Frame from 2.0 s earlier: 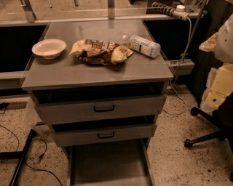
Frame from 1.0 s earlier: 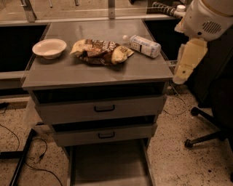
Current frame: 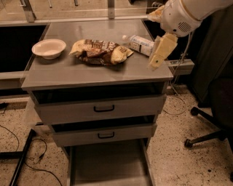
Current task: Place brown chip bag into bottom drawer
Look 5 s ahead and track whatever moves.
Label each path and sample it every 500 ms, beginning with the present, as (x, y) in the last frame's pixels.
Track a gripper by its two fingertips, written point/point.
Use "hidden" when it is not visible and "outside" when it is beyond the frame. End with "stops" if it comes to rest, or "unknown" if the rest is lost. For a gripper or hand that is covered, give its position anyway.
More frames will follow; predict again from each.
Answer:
robot gripper with yellow fingers: (151, 69)/(147, 17) (148, 68)/(145, 17) (141, 68)/(137, 18) (131, 65)/(126, 20) (123, 66)/(117, 24) (117, 68)/(110, 29) (111, 69)/(104, 32) (116, 70)/(111, 35) (118, 70)/(114, 39) (116, 64)/(114, 43) (114, 58)/(113, 46)

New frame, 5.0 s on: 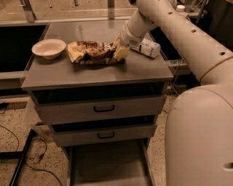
brown chip bag: (97, 53) (97, 52) (97, 52) (99, 58) (104, 61) (112, 61) (120, 70) (118, 96) (113, 112) (111, 124) (109, 137)
robot gripper with yellow fingers: (114, 58)/(113, 46) (113, 57)/(114, 46) (114, 57)/(114, 46) (117, 58)/(117, 49) (125, 57)/(125, 49) (136, 57)/(137, 47) (147, 63)/(147, 52) (146, 85)/(146, 75) (139, 102)/(139, 93) (134, 114)/(133, 106) (129, 128)/(128, 121)

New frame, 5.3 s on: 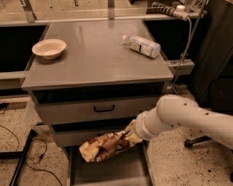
brown chip bag: (107, 146) (109, 155) (109, 158) (111, 157) (115, 156) (119, 156) (119, 159) (117, 165) (115, 170) stops
robot gripper with yellow fingers: (125, 138)/(125, 130) (126, 149)/(126, 143) (126, 153)/(126, 147) (127, 152)/(127, 146) (130, 151)/(130, 146) (133, 151)/(133, 145) (133, 154)/(132, 148) (131, 159)/(130, 154) (129, 165)/(128, 159) (128, 166)/(127, 160) (127, 167)/(127, 161)

